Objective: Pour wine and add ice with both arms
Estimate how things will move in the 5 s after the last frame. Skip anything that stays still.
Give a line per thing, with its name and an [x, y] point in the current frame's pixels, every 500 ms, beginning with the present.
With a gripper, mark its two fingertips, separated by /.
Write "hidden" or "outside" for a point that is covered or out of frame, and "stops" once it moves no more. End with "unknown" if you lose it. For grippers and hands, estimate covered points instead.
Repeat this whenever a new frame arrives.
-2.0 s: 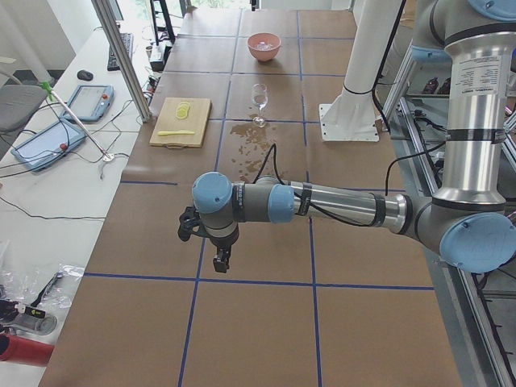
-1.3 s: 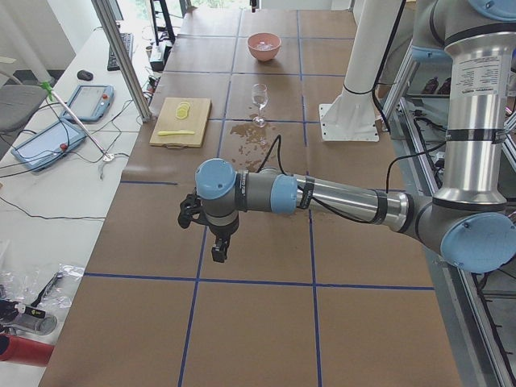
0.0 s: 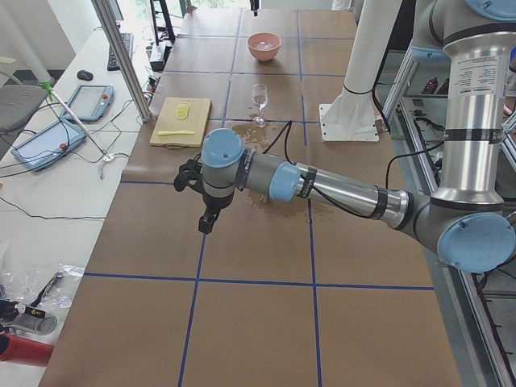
robot's left gripper: [209, 230]/[223, 206] [216, 200]/[228, 178] [240, 197]/[249, 177] [252, 196]/[259, 177] [262, 192]/[268, 173] [266, 196]/[271, 178] [266, 194]/[271, 177] [264, 198]/[269, 181] [263, 202]/[268, 186] [262, 199]/[265, 188] [262, 200]/[265, 189]

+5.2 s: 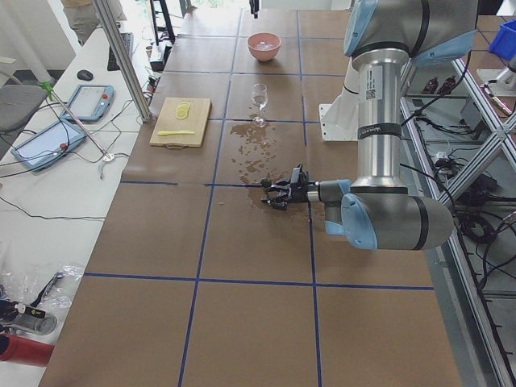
steel jigger: [266, 190] [264, 178] [262, 166] [261, 153] [260, 134] [260, 115] [260, 97] [258, 95] [255, 93] stops
robot's left gripper: [262, 201]/[265, 191] [262, 196]/[263, 192] [261, 190]/[262, 186] [257, 160]/[258, 157] [256, 126]/[258, 123] [256, 108]/[258, 106] [256, 100]/[257, 99] [253, 96]/[255, 96] [251, 94]/[252, 95] stops

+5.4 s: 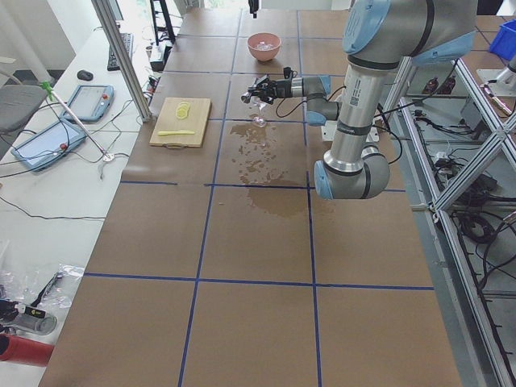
steel jigger: [253, 91] [253, 93] [253, 101] [252, 120] [251, 133] [251, 142] [252, 141] [252, 140] [253, 136] [256, 135] [259, 136]
robot's left gripper: [248, 91]/[249, 95] [248, 90]/[249, 94] [248, 99]/[249, 103] [248, 118]/[249, 121] [248, 138]/[249, 140] [247, 145]/[248, 148] [248, 144]/[249, 146] [248, 142]/[249, 142] [249, 137]/[251, 136] [251, 132]/[253, 131] [254, 128]/[256, 126]

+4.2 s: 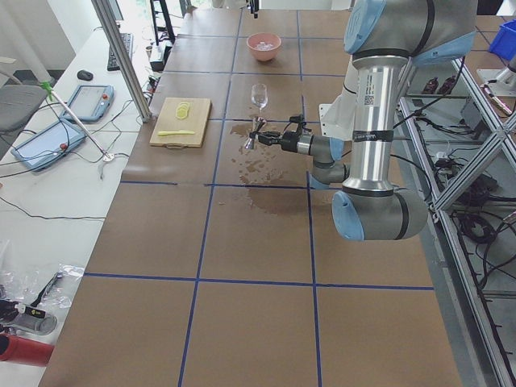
steel jigger: [254, 134] [257, 135] [260, 137] [263, 141] [264, 157] [265, 173] [267, 186] [269, 193] [270, 193] stops
robot's left gripper: [250, 135]/[251, 134] [252, 130]/[254, 128] [255, 128]/[257, 126] [260, 143]/[263, 141] [261, 163]/[264, 161] [261, 183]/[264, 181] [264, 191]/[267, 188] [266, 198]/[269, 194] [270, 197]/[273, 193] stops

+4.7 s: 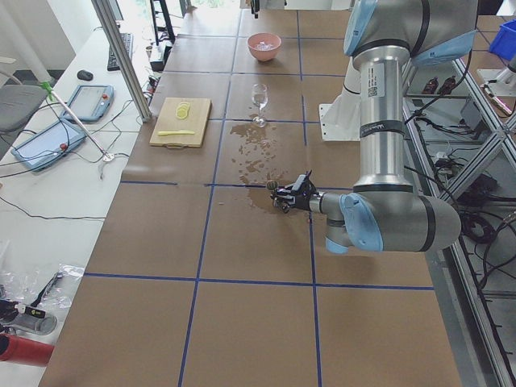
clear ice cube: [263, 46] [263, 46] [263, 46] [263, 46] [263, 46] [263, 46] [263, 46] [263, 45] [262, 42] [259, 46] [258, 59]
robot's left gripper: [271, 196]/[274, 193] [270, 199]/[276, 189] [274, 208]/[285, 192] [282, 226]/[296, 211] [268, 242]/[283, 228] [247, 252]/[264, 238] [244, 251]/[261, 237] [243, 250]/[261, 237] [244, 249]/[262, 235] [236, 251]/[253, 234] [223, 248]/[238, 227]
robot's right gripper: [257, 23]/[255, 19] [257, 23]/[254, 19] [257, 23]/[255, 19] [257, 24]/[255, 20] [262, 34]/[261, 30] [264, 47]/[264, 42] [264, 50]/[264, 45] [264, 49]/[264, 48] [263, 44]/[263, 43] [259, 47]/[259, 46] [257, 60]/[258, 59]

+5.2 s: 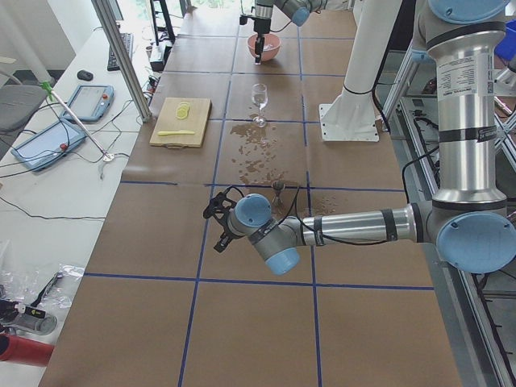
clear ice cube: [257, 65] [257, 73] [257, 80] [257, 85] [258, 92] [259, 99] stops
robot's left gripper: [221, 245]/[236, 224] [225, 253]/[237, 229] [227, 252]/[238, 227] [227, 251]/[238, 226] [223, 249]/[233, 225] [223, 254]/[234, 230] [208, 274]/[221, 248] [214, 270]/[223, 241] [221, 266]/[232, 239] stops
robot's right gripper: [257, 63]/[257, 63] [258, 75]/[259, 74] [255, 81]/[256, 80] [256, 82]/[257, 81] [256, 77]/[260, 74] [248, 53]/[251, 48] [245, 30]/[245, 24] [250, 20]/[248, 13] [251, 13]/[250, 7] stops

